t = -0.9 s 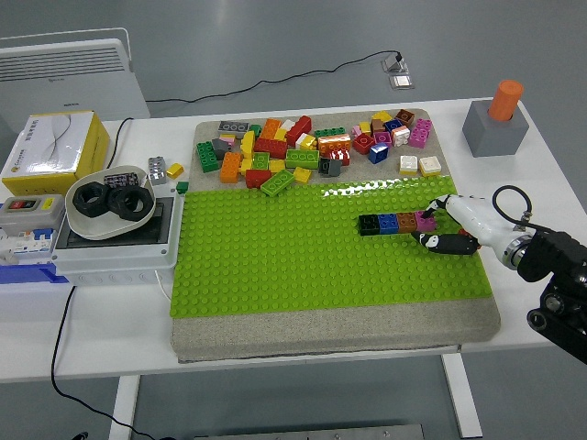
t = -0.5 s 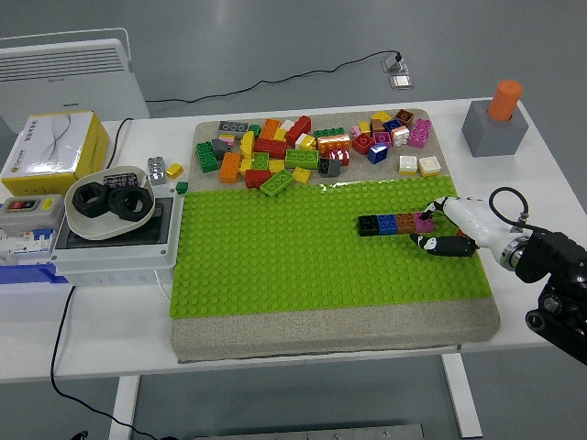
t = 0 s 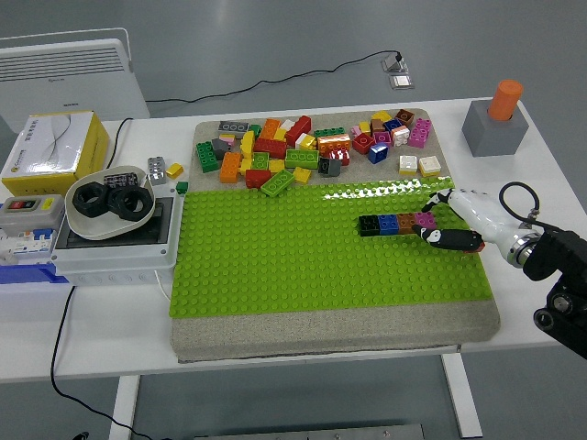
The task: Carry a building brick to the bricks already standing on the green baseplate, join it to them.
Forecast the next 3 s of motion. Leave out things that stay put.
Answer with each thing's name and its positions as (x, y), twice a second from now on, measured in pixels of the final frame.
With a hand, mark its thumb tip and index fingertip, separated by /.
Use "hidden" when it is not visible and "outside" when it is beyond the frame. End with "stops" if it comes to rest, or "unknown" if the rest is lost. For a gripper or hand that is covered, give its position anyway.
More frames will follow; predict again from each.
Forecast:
white and black robot hand: (414, 227)/(423, 211) (449, 214)/(457, 185) (479, 247)/(471, 213) (480, 258)/(470, 222) (476, 257)/(465, 221) (474, 254)/(464, 218) (471, 251)/(463, 217)

